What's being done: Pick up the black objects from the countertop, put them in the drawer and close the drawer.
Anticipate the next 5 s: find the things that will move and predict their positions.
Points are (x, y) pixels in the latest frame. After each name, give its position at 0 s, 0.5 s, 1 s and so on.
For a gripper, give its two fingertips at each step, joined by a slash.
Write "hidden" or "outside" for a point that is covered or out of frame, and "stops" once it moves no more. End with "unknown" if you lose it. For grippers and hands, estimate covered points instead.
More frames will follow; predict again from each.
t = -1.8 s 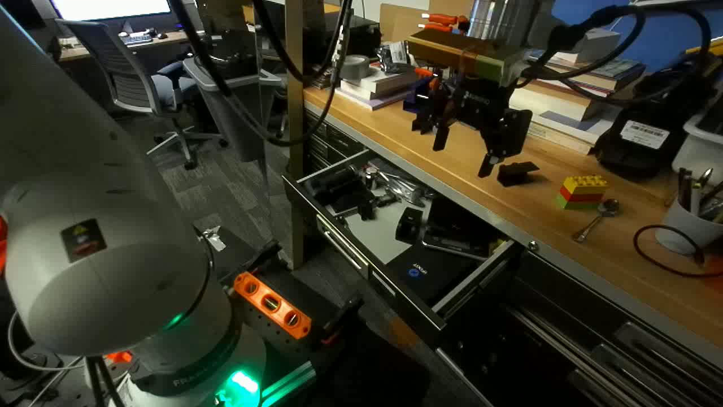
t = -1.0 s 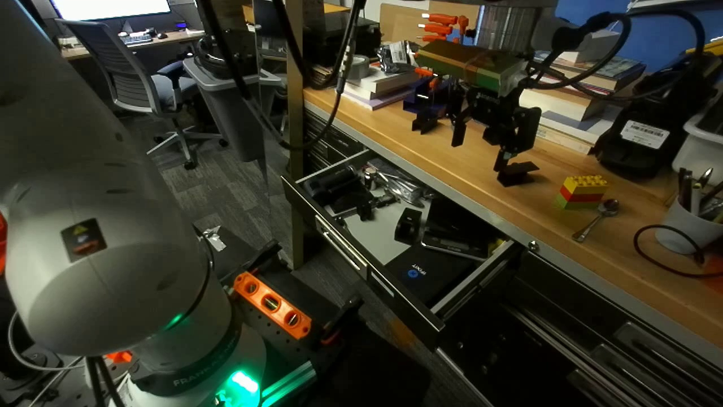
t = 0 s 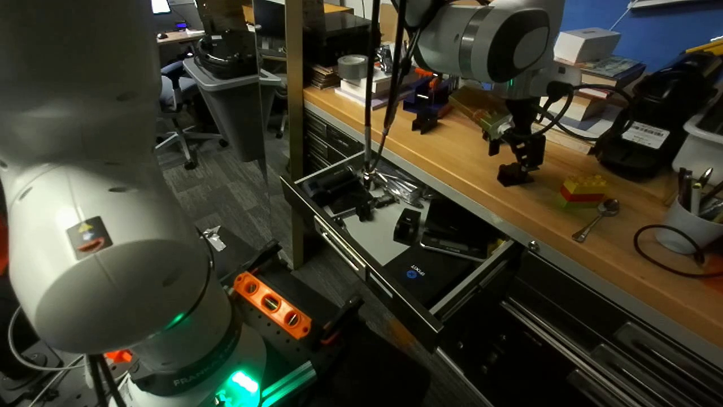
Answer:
black angular bracket: (516, 174) (516, 174) (516, 174) (516, 174) (515, 176) (505, 180) (475, 194) (440, 217) (414, 230) (391, 231) (374, 237)
gripper: (521, 177)/(494, 156) (524, 179)/(500, 158) (528, 184)/(505, 164) (530, 189)/(508, 168) (524, 185)/(515, 177) (514, 189)/(505, 181) (485, 195)/(474, 188) (445, 227)/(436, 218) (424, 244)/(421, 234) (392, 239)/(396, 231) (359, 243)/(368, 237)

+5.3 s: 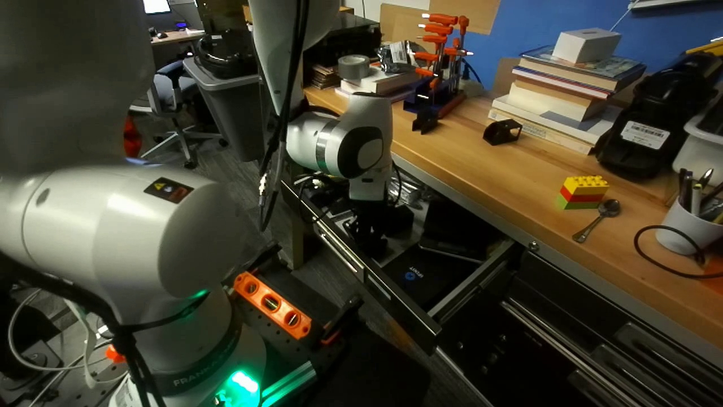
black angular bracket: (372, 244) (384, 246) stops
black open-frame mount: (502, 132) (502, 132) (502, 132) (502, 132) (502, 132) (502, 132) (502, 132) (502, 132) (501, 133) (492, 134) (474, 139)
gripper: (364, 250)/(374, 245) (376, 259)/(394, 248) (390, 238)/(408, 218) (434, 193)/(436, 173) (467, 162)/(450, 143) (494, 151)/(469, 136) (507, 147)/(482, 132) (509, 148)/(486, 133) (507, 143)/(495, 134) (503, 146)/(490, 140) (477, 144)/(464, 138)

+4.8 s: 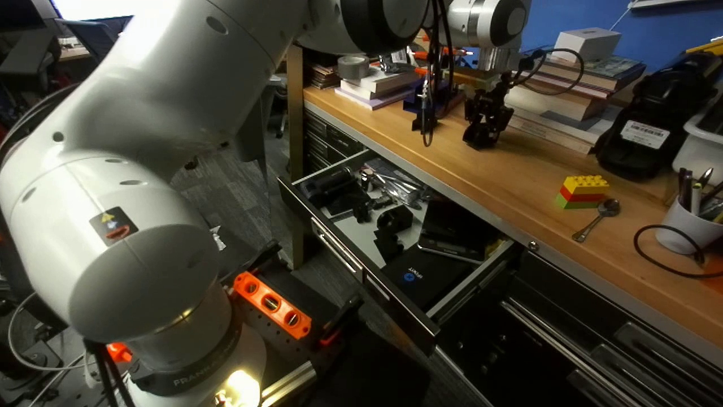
black open-frame mount: (481, 136) (462, 143) (443, 151) (416, 166) (378, 195) (370, 207) (377, 212) (385, 214) (390, 212) stops
black block with hole: (395, 220) (395, 220) (395, 220) (395, 220) (395, 220) (396, 221) (400, 222) (405, 223) (413, 224) stops
gripper: (488, 145)/(475, 139) (466, 144)/(453, 138) (449, 161)/(438, 153) (423, 178)/(413, 168) (383, 210)/(374, 198) (368, 213)/(359, 201) (376, 215)/(366, 204) (386, 219)/(376, 208) (395, 220)/(384, 208) (403, 215)/(384, 195) (411, 184)/(389, 169)

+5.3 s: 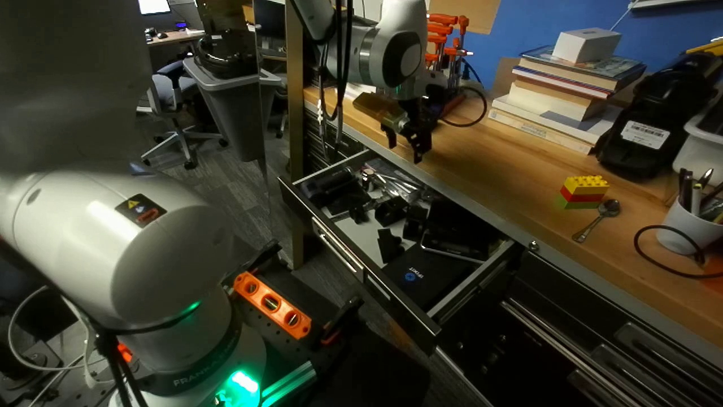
black notched clip: (425, 121) (425, 121) (425, 121) (427, 122) (428, 122) (429, 125) (421, 134) (405, 146) (385, 167) (365, 193) (362, 213)
gripper: (417, 161)/(394, 148) (433, 127)/(407, 117) (437, 124)/(411, 114) (440, 128)/(415, 118) (440, 133)/(422, 125) (436, 131)/(426, 127) (431, 141)/(420, 137) (414, 157)/(408, 151) (383, 176)/(383, 169) (360, 201)/(367, 195) (361, 222)/(372, 217)

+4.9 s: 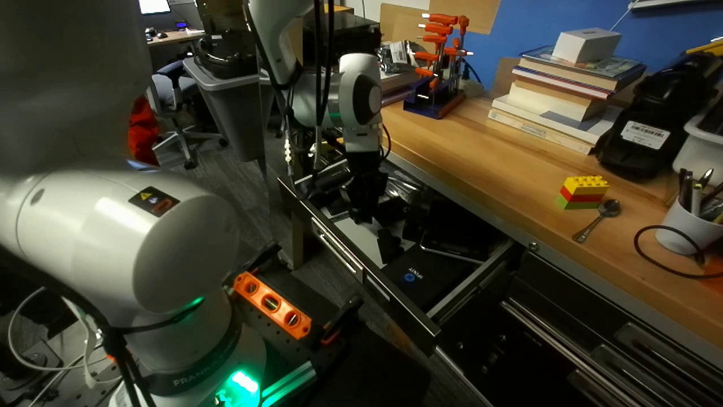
black angular bracket: (389, 245) (389, 245) (392, 240) (393, 239) (393, 239) (393, 239) (393, 239) (393, 239) (396, 237) (413, 225) hidden
black open-frame mount: (391, 211) (391, 211) (391, 211) (391, 211) (391, 211) (391, 211) (391, 211) (391, 211) (393, 210) (409, 201) hidden
black notched clip: (361, 210) (364, 226) (365, 232) (363, 231) (363, 231) (363, 231) (363, 231) (363, 230) (370, 227) (387, 215) hidden
black block with hole: (415, 224) (415, 224) (415, 224) (415, 224) (415, 224) (415, 224) (415, 224) (415, 224) (417, 222) (430, 211) hidden
black metal drawer: (394, 240) (394, 240) (394, 240) (394, 240) (394, 240) (394, 240) (394, 240) (394, 240) (396, 239) (412, 234) (428, 228)
gripper: (362, 219)/(372, 214) (361, 237)/(372, 232) (362, 240)/(373, 235) (355, 235)/(371, 226) (358, 212)/(381, 201) (348, 205)/(374, 199) (322, 224)/(352, 224) (316, 242)/(347, 238) (333, 246)/(362, 234) (367, 238)/(391, 218) (396, 228)/(414, 205)

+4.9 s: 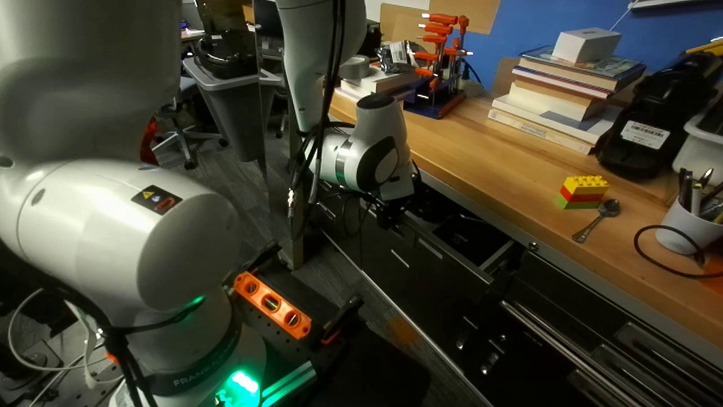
black metal drawer: (427, 228) (433, 226) (434, 225) (434, 225) (434, 225) (435, 224) (438, 223) (443, 221) stops
gripper: (393, 229)/(412, 206) (407, 219)/(424, 196) (392, 206)/(412, 190) (358, 208)/(384, 201) (345, 223)/(369, 221) (351, 241)/(371, 237) (367, 242)/(386, 231) (378, 242)/(398, 224) (386, 241)/(403, 221) (388, 243)/(403, 225) (382, 232)/(405, 221)

